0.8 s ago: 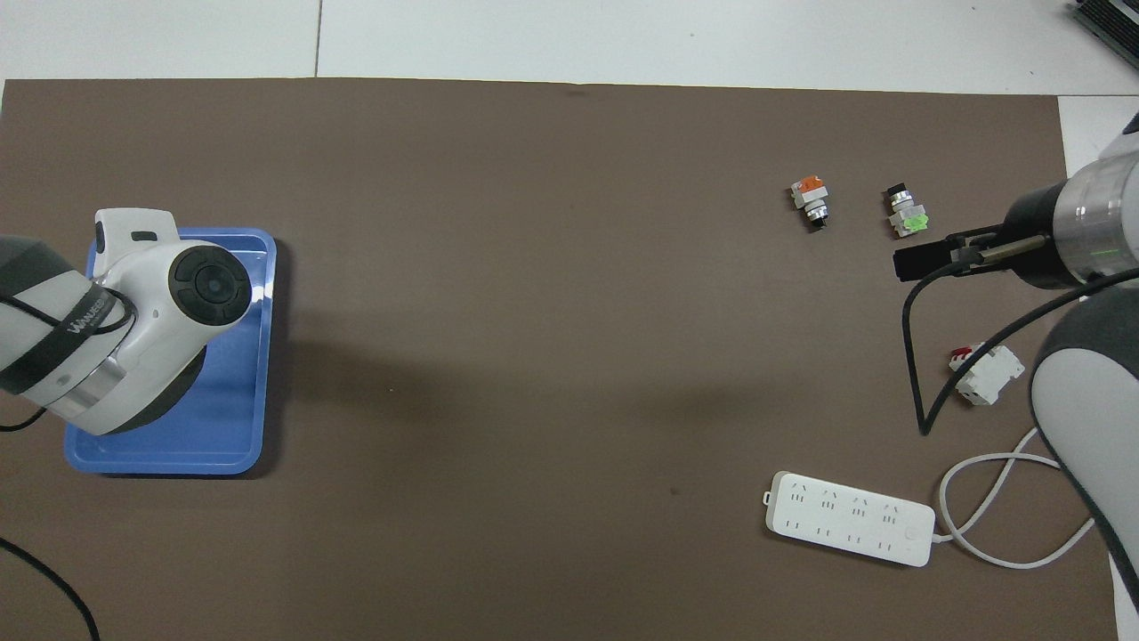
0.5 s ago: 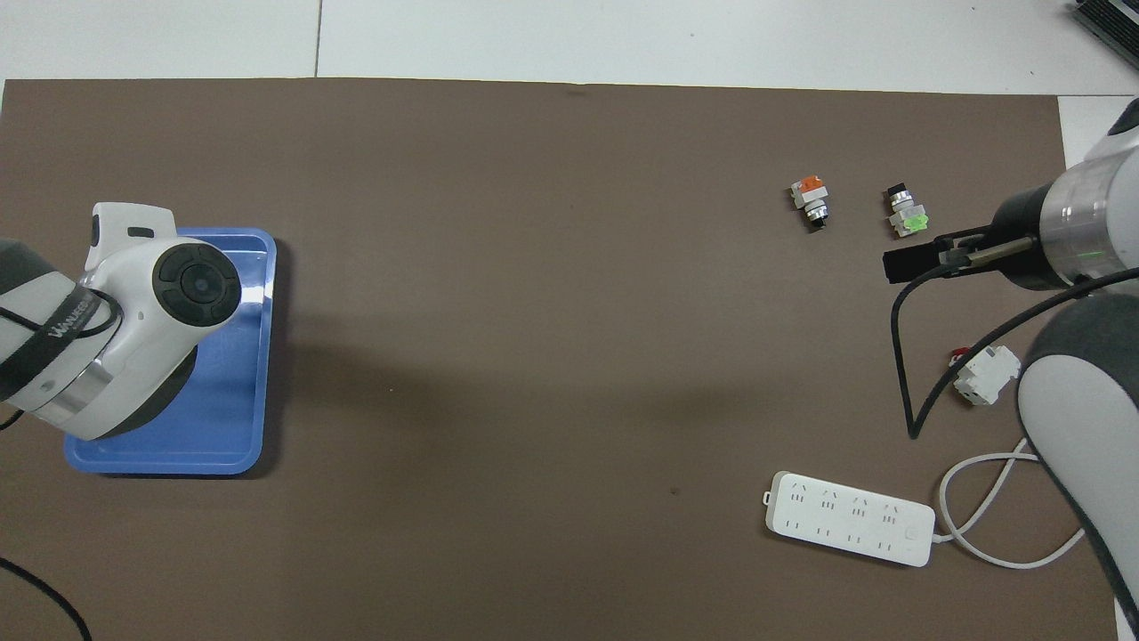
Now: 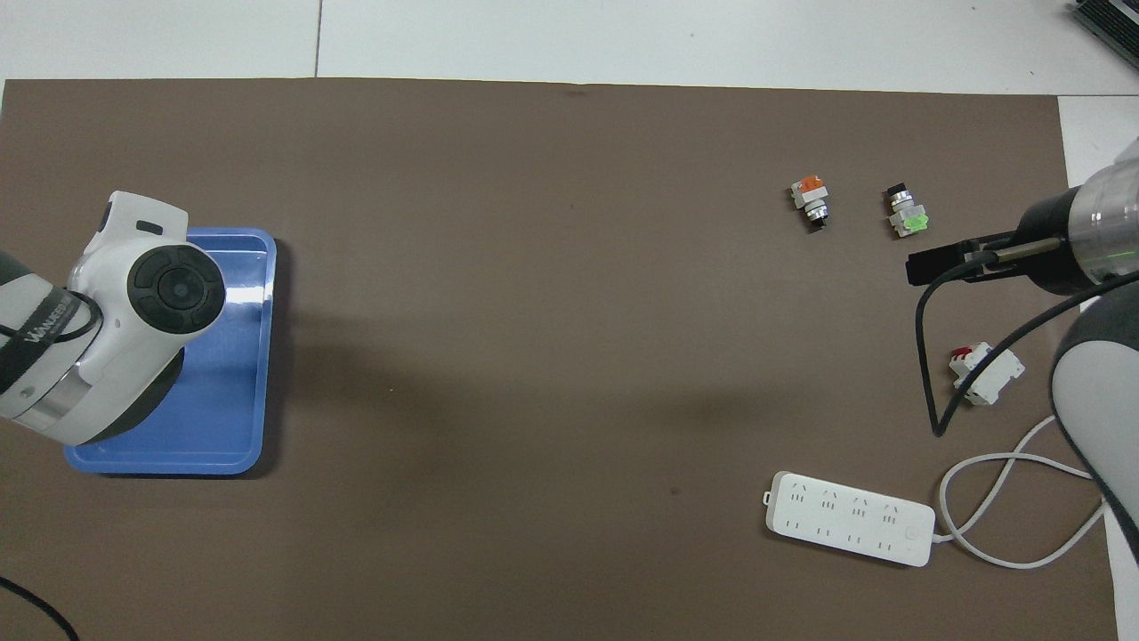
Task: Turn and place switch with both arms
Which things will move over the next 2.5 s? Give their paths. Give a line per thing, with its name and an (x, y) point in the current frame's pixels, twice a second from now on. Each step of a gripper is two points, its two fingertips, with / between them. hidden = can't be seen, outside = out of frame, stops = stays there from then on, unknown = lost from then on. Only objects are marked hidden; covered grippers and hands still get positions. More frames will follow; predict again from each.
robot's left gripper: (123, 267)/(44, 305) (134, 258)/(52, 289) (139, 253)/(52, 278) (147, 257)/(56, 280) (116, 263)/(16, 283) (105, 261)/(1, 268)
robot's right gripper: (1006, 258)/(914, 271) (1027, 283)/(935, 286) stops

